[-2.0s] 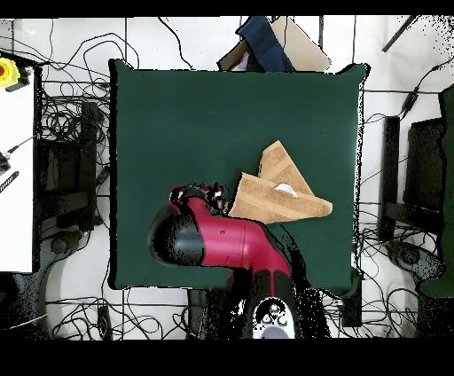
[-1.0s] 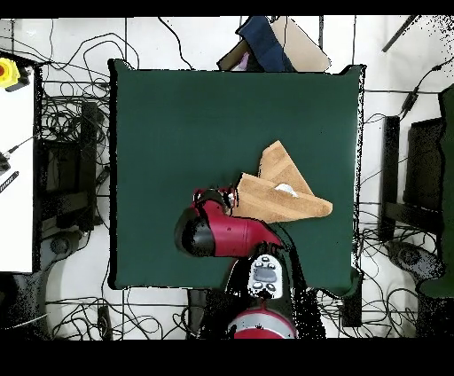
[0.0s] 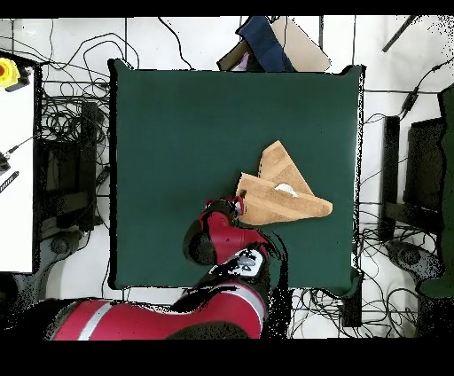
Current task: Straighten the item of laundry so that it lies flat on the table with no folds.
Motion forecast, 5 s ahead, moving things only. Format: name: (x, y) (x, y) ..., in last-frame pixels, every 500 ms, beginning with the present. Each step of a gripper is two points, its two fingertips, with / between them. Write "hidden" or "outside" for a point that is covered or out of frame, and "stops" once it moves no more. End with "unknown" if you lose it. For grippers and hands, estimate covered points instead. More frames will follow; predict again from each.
tan towel: (275, 190) (275, 190) (275, 190) (277, 190) (274, 184) (250, 177) (240, 188) (229, 206) (206, 227) (188, 222) (156, 242)
gripper: (227, 195)/(239, 193) (233, 193)/(244, 192) (237, 193)/(249, 192) (244, 193)/(248, 193) (245, 186)/(248, 186) (218, 194)/(220, 195) (225, 215)/(227, 217) (214, 234)/(216, 236) (181, 250)/(183, 252) (164, 236)/(166, 238) (141, 262)/(143, 264)

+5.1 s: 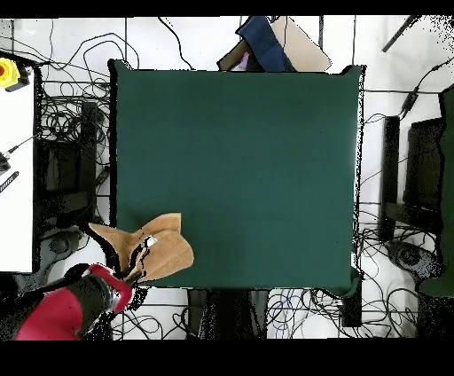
tan towel: (149, 247) (138, 267) (128, 290) (133, 304) (136, 313) (133, 324) (129, 334) (139, 311) (151, 294) (158, 291) (173, 272)
gripper: (137, 268)/(140, 270) (113, 289)/(117, 291) (103, 314)/(106, 316) (111, 341)/(115, 343) (116, 359)/(119, 360) outside outside (125, 340)/(128, 341) (160, 304)/(163, 305) (167, 299)/(170, 300) (185, 259)/(188, 260)

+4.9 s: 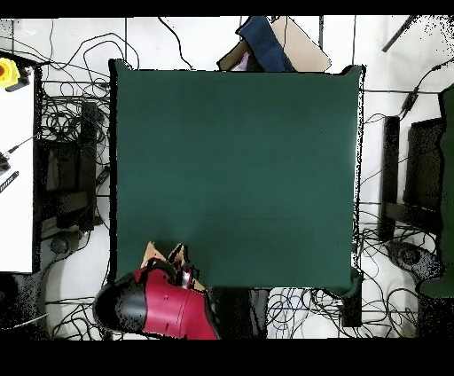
tan towel: (170, 275) (186, 259) (206, 239) (225, 217) (238, 202) (239, 196) (234, 177) (236, 176) (214, 195) (184, 231) (166, 253)
gripper: (183, 263)/(186, 264) (198, 236)/(201, 237) (227, 208)/(230, 209) (253, 185)/(256, 186) (273, 172)/(276, 173) (272, 157)/(275, 158) (242, 135)/(246, 135) (230, 140)/(233, 140) (178, 196)/(182, 196) (148, 253)/(151, 254) (141, 273)/(144, 274)

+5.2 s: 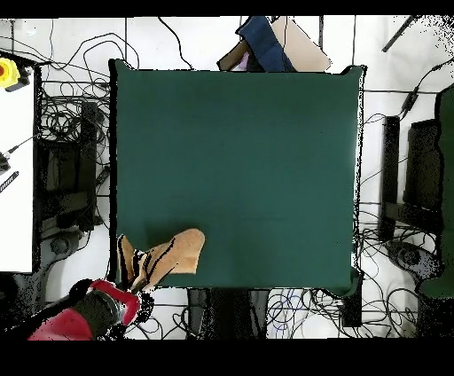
tan towel: (162, 259) (176, 252) (214, 200) (233, 191) (253, 177) stops
gripper: (142, 279)/(145, 280) (176, 242)/(179, 243) (233, 201)/(236, 203) (249, 191)/(255, 195) (222, 186)/(236, 193) (202, 188)/(216, 195) (194, 187)/(208, 192) (195, 186)/(208, 190) (206, 191)/(218, 195) (214, 192)/(226, 196) (221, 190)/(233, 193)

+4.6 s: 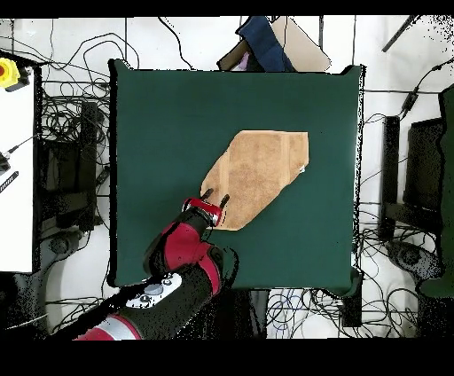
tan towel: (251, 177) (251, 177) (251, 177) (250, 177) (249, 177) (249, 178) (247, 179) (240, 185) (234, 195) (233, 198) (232, 199)
gripper: (214, 192)/(226, 196) (221, 190)/(233, 193) (216, 198)/(228, 201) (207, 202)/(219, 206) (200, 202)/(211, 205) (202, 201)/(208, 203) (202, 201)/(204, 202) (195, 212)/(198, 213) (192, 236)/(195, 236) (205, 244)/(207, 244) (195, 240)/(207, 243)

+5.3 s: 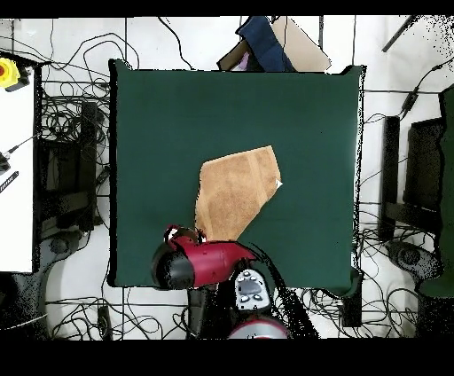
gripper: (184, 229)/(197, 232) (171, 211)/(184, 214) (179, 196)/(192, 199) (181, 198)/(193, 202) (185, 197)/(196, 201) (199, 170)/(209, 176) (193, 142)/(203, 146) (197, 150)/(207, 154) (185, 165)/(194, 168) (180, 170)/(190, 174) (192, 177)/(200, 180)

